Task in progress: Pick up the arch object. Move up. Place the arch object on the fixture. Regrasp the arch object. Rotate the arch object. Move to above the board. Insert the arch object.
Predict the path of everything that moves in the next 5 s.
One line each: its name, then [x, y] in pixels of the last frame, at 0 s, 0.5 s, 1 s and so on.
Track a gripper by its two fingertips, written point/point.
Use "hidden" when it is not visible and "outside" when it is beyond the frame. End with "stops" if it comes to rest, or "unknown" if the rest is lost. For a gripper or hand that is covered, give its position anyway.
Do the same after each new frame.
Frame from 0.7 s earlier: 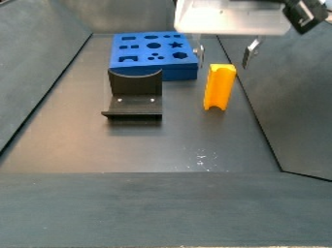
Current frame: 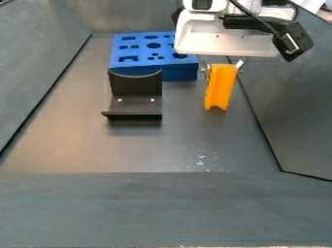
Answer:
orange arch block: [220, 86] [225, 68] [230, 50] [236, 30] [242, 12] [245, 2] hidden hidden hidden hidden [163, 16]
gripper: [207, 83]/[230, 83] [211, 72]/[228, 74] [216, 52]/[234, 53] [223, 24]/[243, 26] outside outside outside outside outside outside [153, 10]/[169, 9]

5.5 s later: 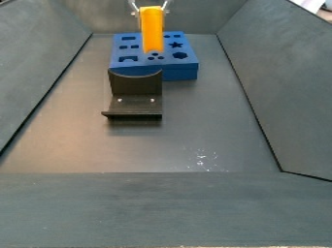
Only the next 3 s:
orange arch block: [152, 29] [144, 27] [134, 38] [130, 38] [126, 38] [126, 41] [128, 50]
gripper: [144, 26]/[159, 25] [135, 24]/[150, 24] [127, 34]/[142, 35] [123, 35]/[138, 36] [118, 35]/[133, 35] [120, 39]/[135, 39] [122, 51]/[135, 51]

